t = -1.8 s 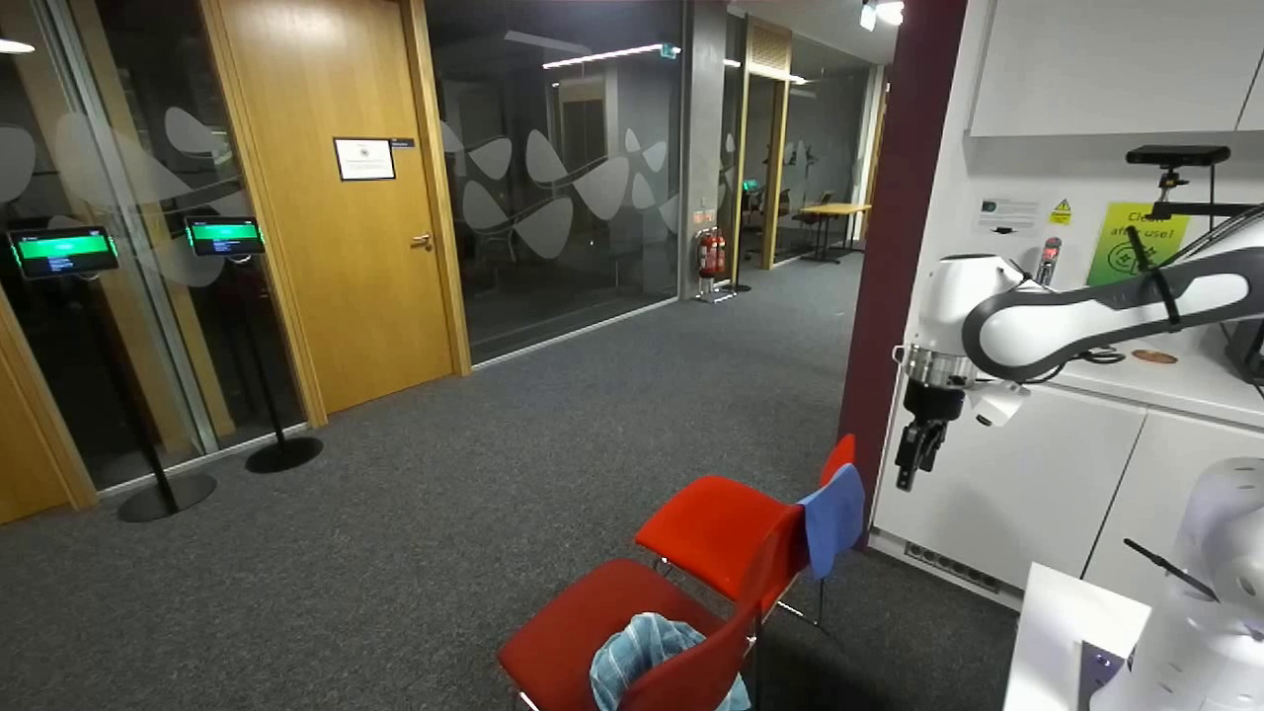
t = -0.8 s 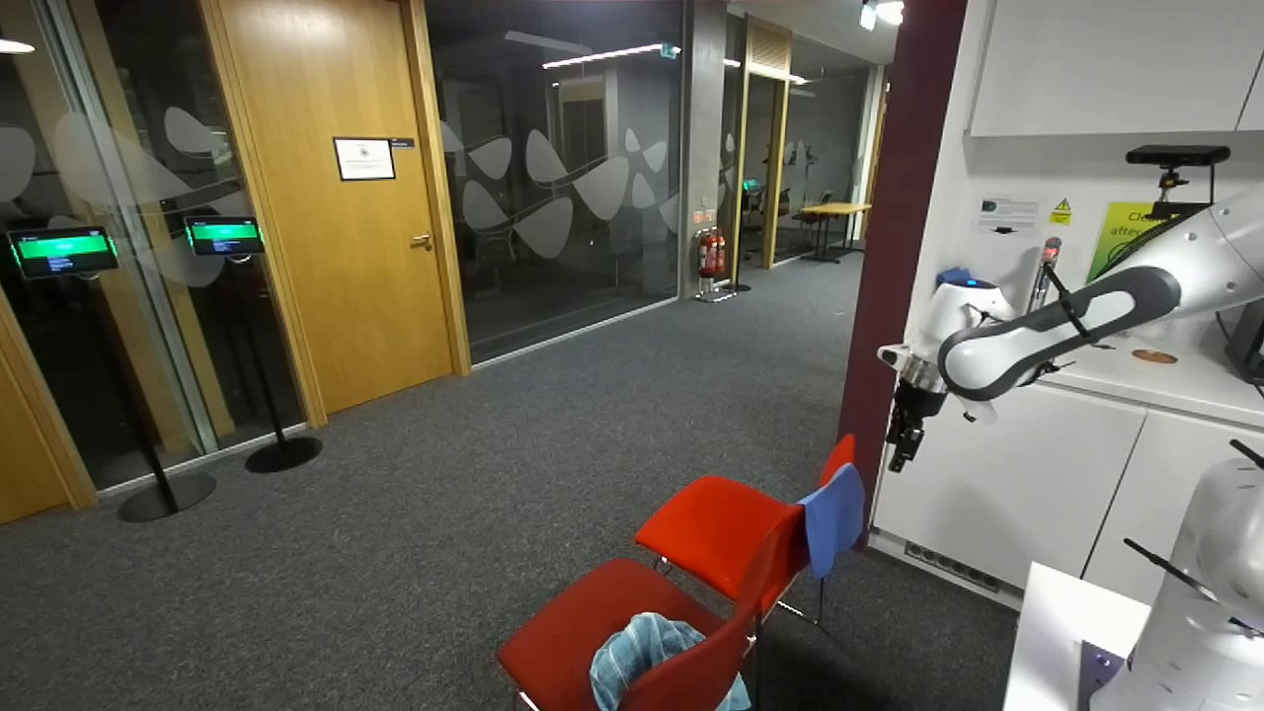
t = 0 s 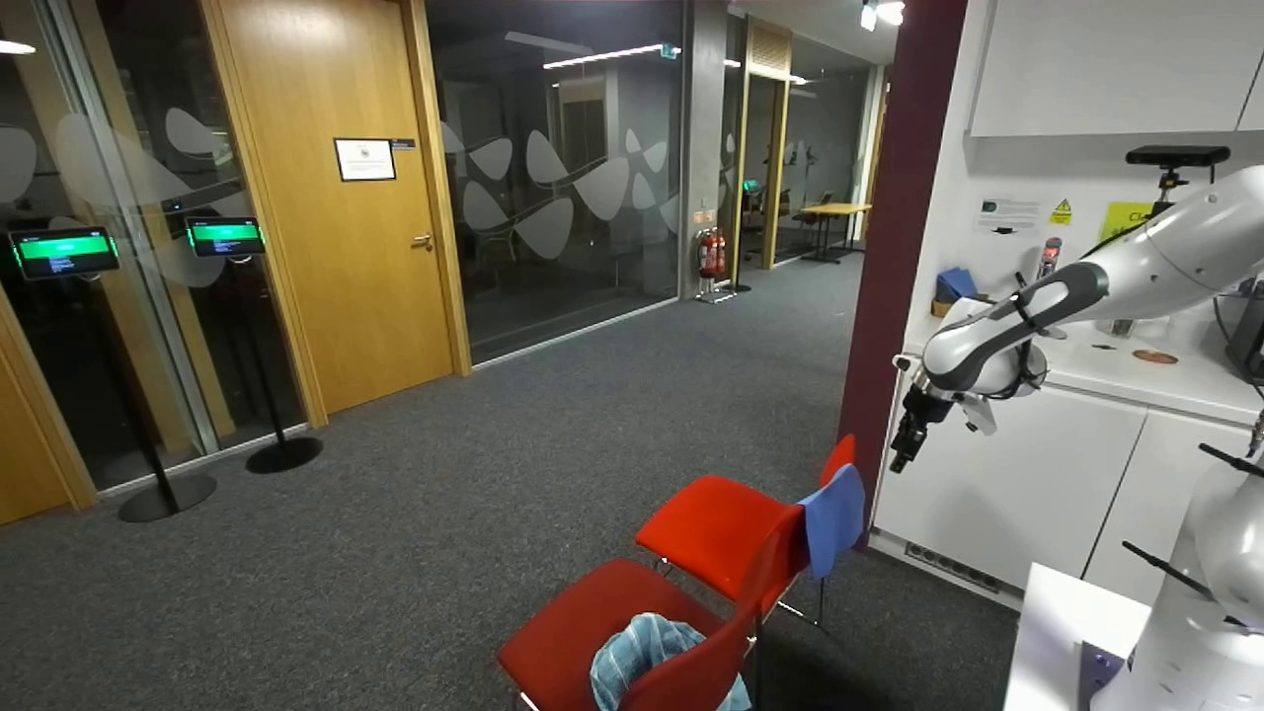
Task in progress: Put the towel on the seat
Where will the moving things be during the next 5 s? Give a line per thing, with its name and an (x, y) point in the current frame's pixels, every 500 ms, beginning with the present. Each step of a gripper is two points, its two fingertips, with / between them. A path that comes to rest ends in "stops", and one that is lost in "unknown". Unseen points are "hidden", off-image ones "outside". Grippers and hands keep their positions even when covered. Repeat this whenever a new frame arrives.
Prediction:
gripper: (894, 449)/(893, 470) (882, 438)/(881, 460) (872, 449)/(865, 464) (874, 484)/(865, 495) (878, 467)/(867, 477) (867, 467)/(857, 476) (871, 481)/(861, 490) (870, 483)/(861, 493) (868, 480)/(863, 495) stops

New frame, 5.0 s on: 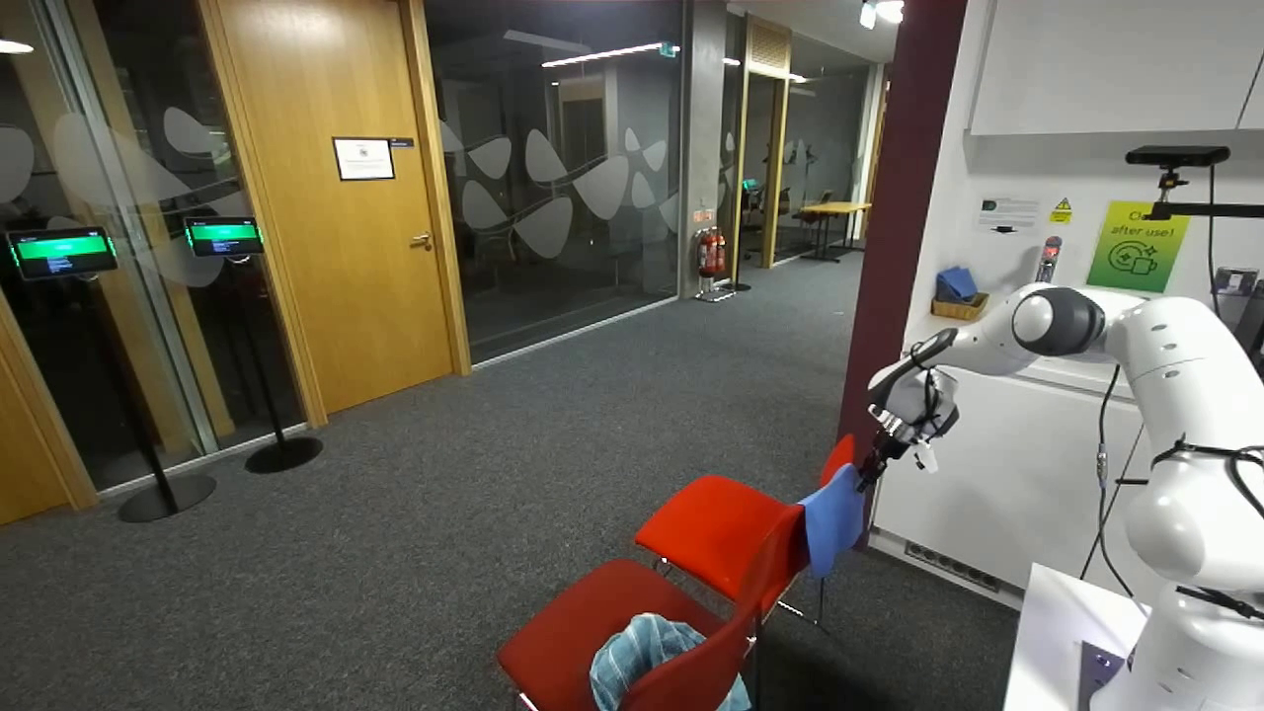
blue towel: (831, 513) (829, 513) (828, 511) (833, 496) (839, 480) (837, 469) (829, 460) (824, 456) (791, 424) (765, 399) (760, 403)
gripper: (859, 479)/(858, 492) (853, 481)/(854, 490) (851, 485)/(852, 487) (858, 469)/(858, 469) (862, 445)/(862, 446) (854, 423)/(854, 423) (842, 410)/(842, 410) (843, 413)/(843, 412) (815, 388)/(815, 388) (789, 358)/(789, 358) (781, 370)/(781, 370)

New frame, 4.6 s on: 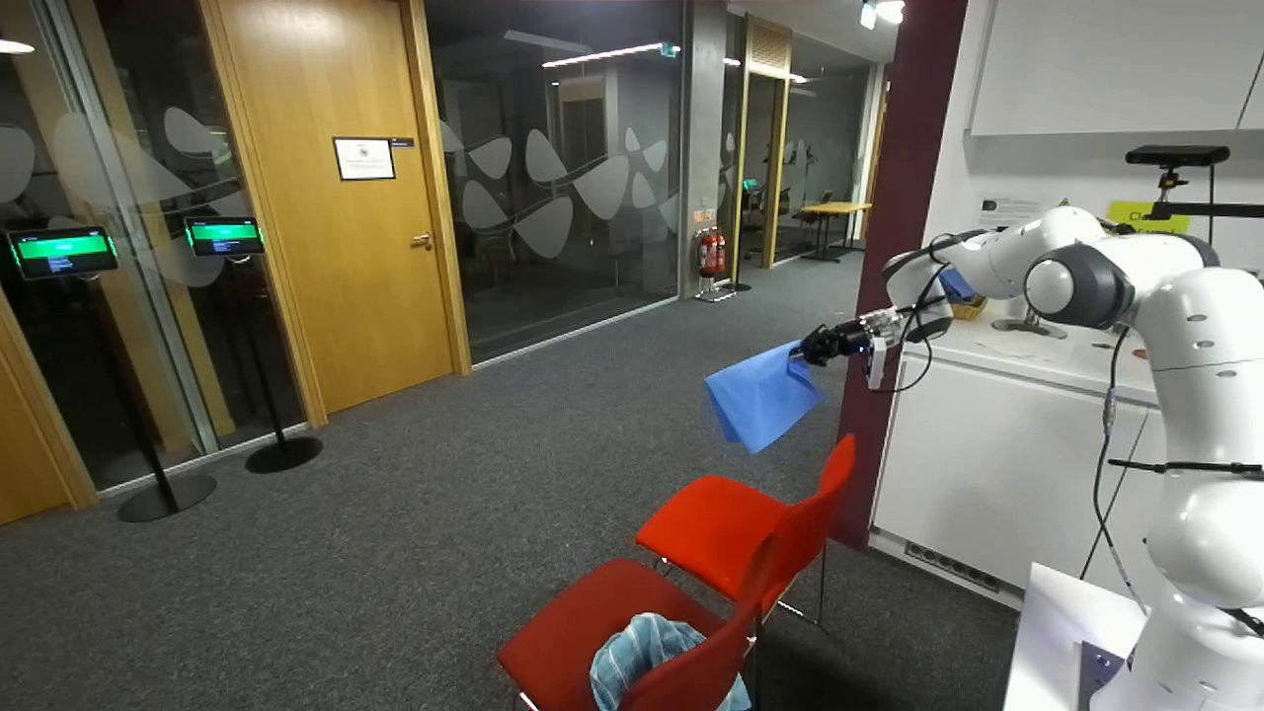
blue towel: (760, 395) (760, 405) (756, 413) (756, 416) (740, 519) (734, 555) stops
gripper: (786, 360)/(786, 359) (780, 372)/(780, 372) (773, 382)/(772, 382) (774, 387)/(773, 386) (780, 390)/(773, 384) (786, 391)/(774, 381) (787, 382)/(782, 365) (807, 383)/(804, 364) (832, 386)/(819, 371) (857, 394)/(837, 380) (866, 411)/(843, 400)

